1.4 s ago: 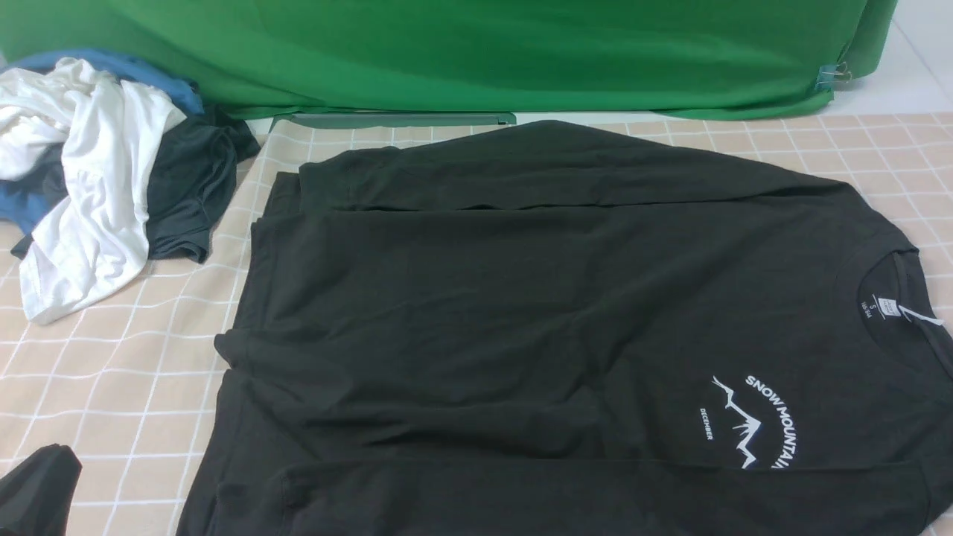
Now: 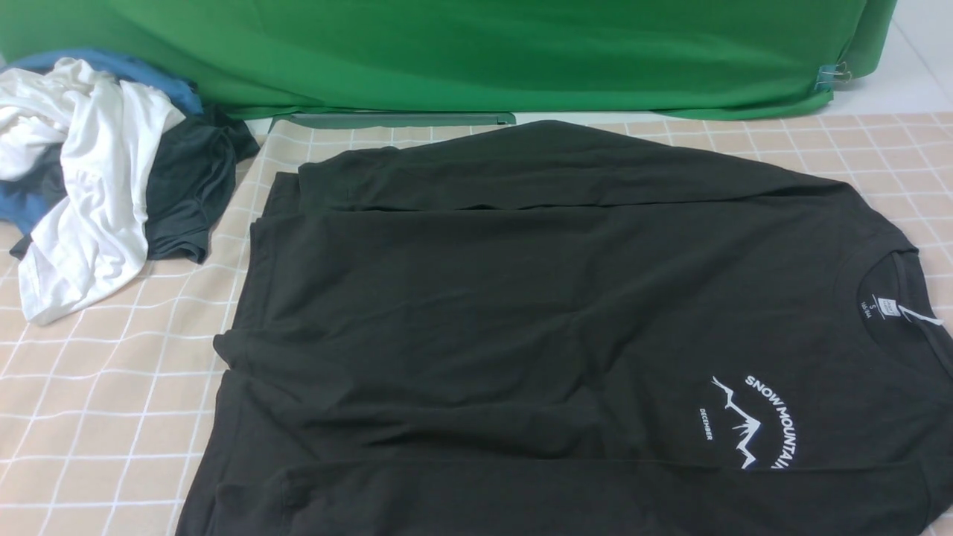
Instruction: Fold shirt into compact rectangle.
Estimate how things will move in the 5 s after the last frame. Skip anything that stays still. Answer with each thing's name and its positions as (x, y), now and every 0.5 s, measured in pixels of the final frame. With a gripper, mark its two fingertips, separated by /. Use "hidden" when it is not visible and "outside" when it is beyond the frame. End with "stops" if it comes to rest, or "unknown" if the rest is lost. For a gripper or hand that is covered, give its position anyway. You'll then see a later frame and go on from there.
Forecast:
black long-sleeve shirt: (569, 354) (569, 354) (569, 354) (569, 354) (569, 354) (569, 354) (563, 347) (556, 338) stops
robot's left gripper: outside outside (196, 494)/(196, 494) (217, 495)/(248, 493) (224, 496)/(280, 497) (243, 484)/(246, 484) (228, 253)/(231, 253) (241, 204)/(243, 204) (259, 186)/(272, 189) (294, 262)/(304, 262) (298, 447)/(298, 447)
robot's right gripper: outside outside outside (923, 313)/(927, 312) (927, 296)/(931, 295) (928, 294)/(932, 293) (930, 288)/(934, 287) (929, 288)/(934, 287) (928, 292)/(933, 291) (823, 468)/(827, 466) (700, 518)/(727, 491)

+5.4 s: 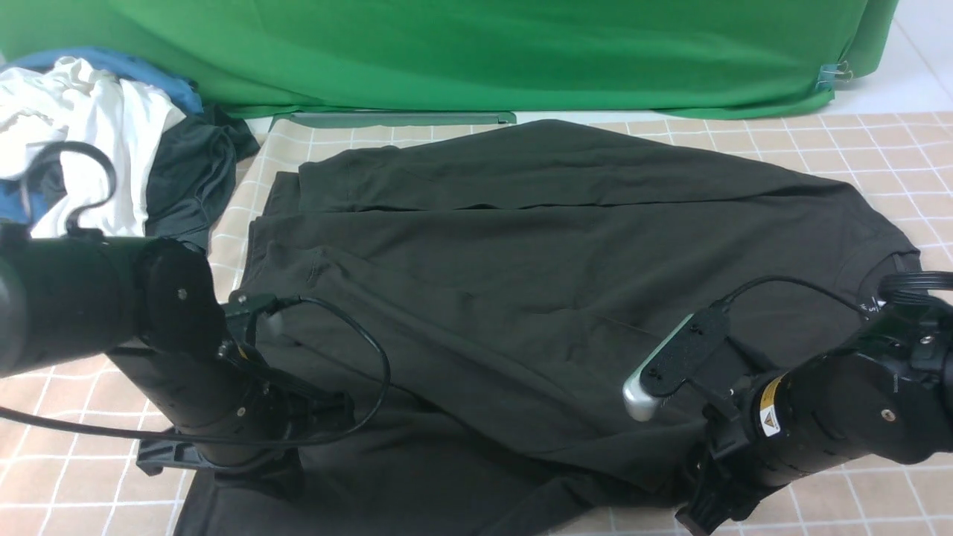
robot's left gripper: (294, 484)/(294, 484) (296, 489)/(296, 489) (296, 489)/(296, 489) (299, 485)/(299, 485) (299, 483)/(299, 483) (299, 483)/(299, 483) (299, 483)/(299, 483) (289, 435)/(290, 435) (266, 109)/(267, 109) (283, 179)/(313, 171) (293, 210)/(333, 201)
robot's right gripper: (687, 488)/(716, 458) (703, 482)/(706, 479) (747, 475)/(753, 469) (671, 490)/(700, 459) (652, 480)/(681, 450) (700, 492)/(703, 489) outside outside (839, 498)/(842, 495) (857, 519)/(860, 516) (858, 520)/(861, 517)

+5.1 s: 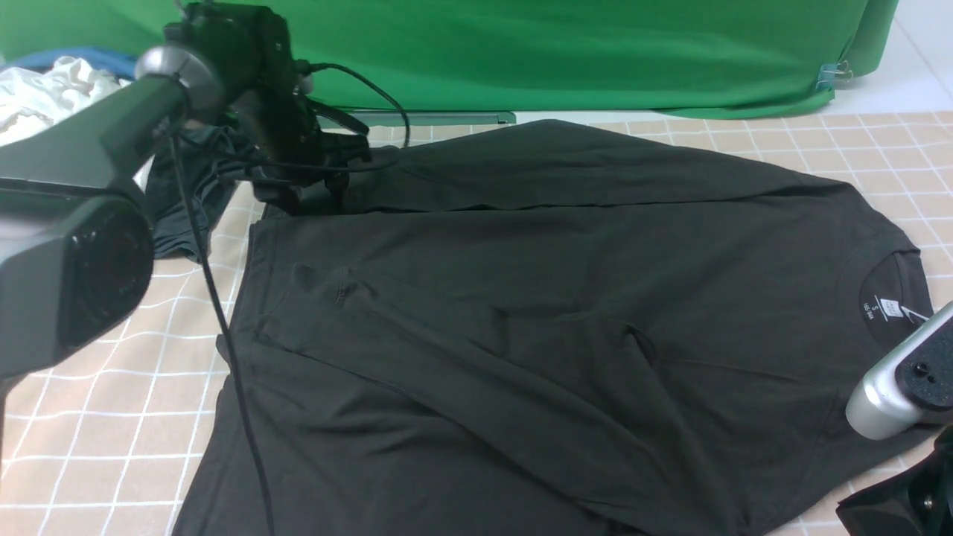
black long-sleeve shirt: (557, 347) (554, 344) (550, 346) (548, 358) (548, 360) (548, 360) (548, 360) (546, 360) (540, 362) (539, 362) (543, 355)
robot's left gripper: (305, 209)/(338, 204) (310, 152)/(314, 152) (288, 78)/(293, 77) (241, 257)/(246, 257) (250, 361)/(271, 357) (190, 495)/(227, 489) outside outside (133, 532)/(136, 532) (143, 519)/(146, 519) (161, 493)/(164, 493)
robot's right gripper: (858, 520)/(861, 517) (858, 520)/(862, 517) (859, 521)/(862, 518) (855, 515)/(859, 513) (842, 495)/(846, 492) (886, 469)/(890, 467) (882, 462)/(885, 460) (924, 488)/(928, 486) (894, 497)/(921, 494) (793, 533)/(835, 478) (787, 501)/(793, 490)

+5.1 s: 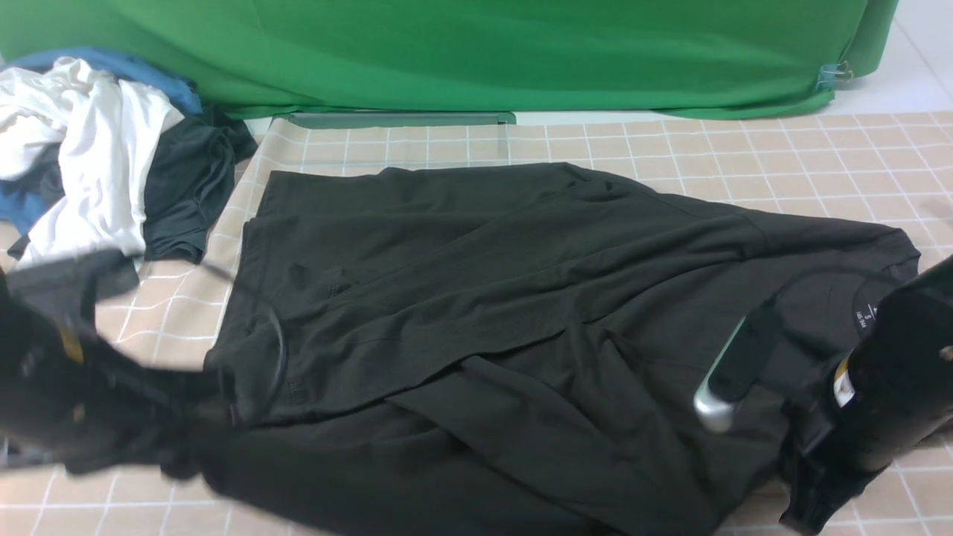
black long-sleeve shirt: (543, 353) (552, 275) (558, 255) (563, 251) (568, 247) (569, 240) (569, 240) (569, 240) (569, 240) (572, 240) (570, 264)
robot's left gripper: (168, 451)/(171, 450) (191, 179)/(194, 178) (267, 137)/(269, 136) (227, 111)/(260, 96) (344, 163)/(344, 163) (336, 188)/(336, 188) (255, 219)/(255, 219) (217, 279)/(236, 272) (208, 318)/(276, 293) (260, 304)/(263, 303) (247, 274)/(249, 274)
robot's right gripper: (795, 481)/(798, 475) (797, 248)/(801, 244) (721, 176)/(725, 174) (692, 135)/(715, 125) (575, 218)/(577, 217) (602, 132)/(604, 131) (775, 47)/(777, 46) (943, 227)/(946, 227) (936, 203)/(940, 204) (891, 273)/(949, 281) (900, 303)/(907, 304)

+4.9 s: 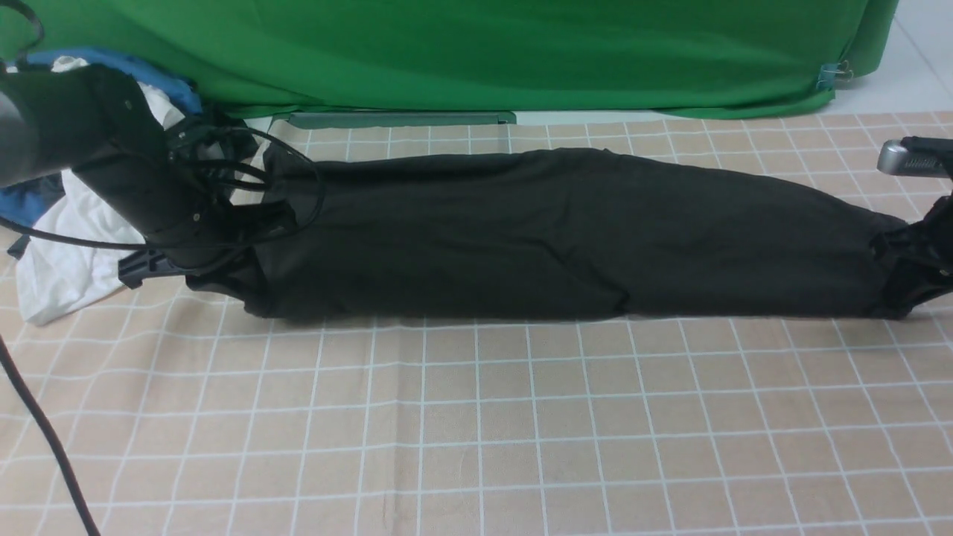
black long-sleeve shirt: (572, 240) (563, 362) (558, 435) (558, 435) (559, 435) (575, 432) (568, 422) (509, 417) (440, 427) (410, 432) (408, 432)
robot's left gripper: (258, 291)/(260, 290) (147, 450)/(150, 450) (68, 531)/(94, 524) (103, 476)/(143, 460) (107, 478)/(140, 466) (113, 479)/(145, 468) (122, 480)/(154, 468) (101, 372)/(134, 360) outside outside (200, 434)/(208, 431)
robot's right gripper: (888, 302)/(898, 303) outside outside outside outside outside (937, 303)/(949, 305) (542, 262)/(554, 261) (260, 386)/(272, 383) (174, 401)/(251, 370) (560, 346)/(563, 344)

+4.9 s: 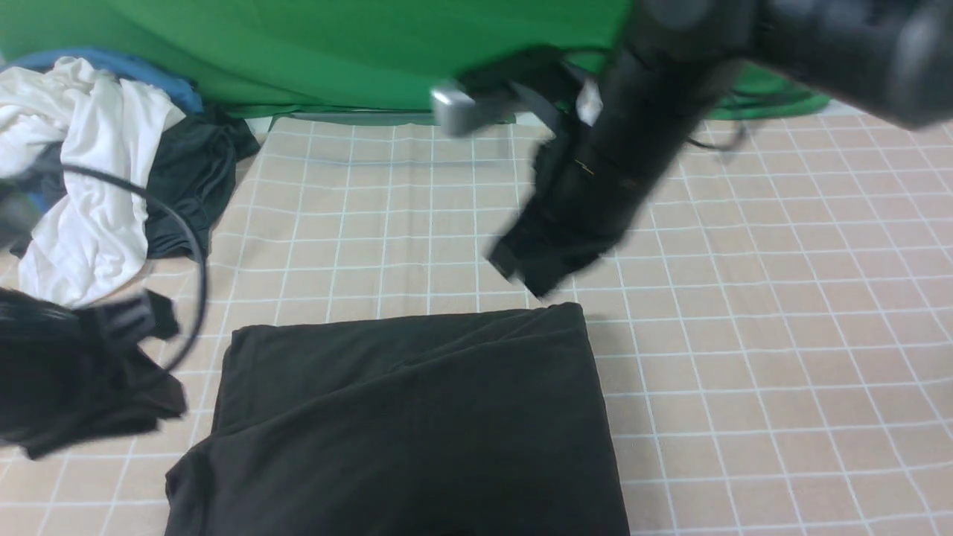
black long-sleeve shirt: (408, 432) (408, 432) (409, 432) (410, 432) (484, 362) (524, 328) stops
robot's left gripper: (155, 410)/(173, 402) outside (225, 458)/(225, 458) (188, 440)/(188, 440) (188, 442)/(188, 442) (195, 424)/(195, 424) (170, 397)/(170, 397) (99, 362)/(100, 362) (91, 339)/(91, 339) (55, 270)/(55, 269) (18, 448)/(18, 448)
robot's right gripper: (535, 294)/(539, 293) outside (611, 342)/(614, 340) (549, 304)/(601, 290) (561, 253)/(569, 252) (631, 202)/(675, 201) outside outside outside outside outside

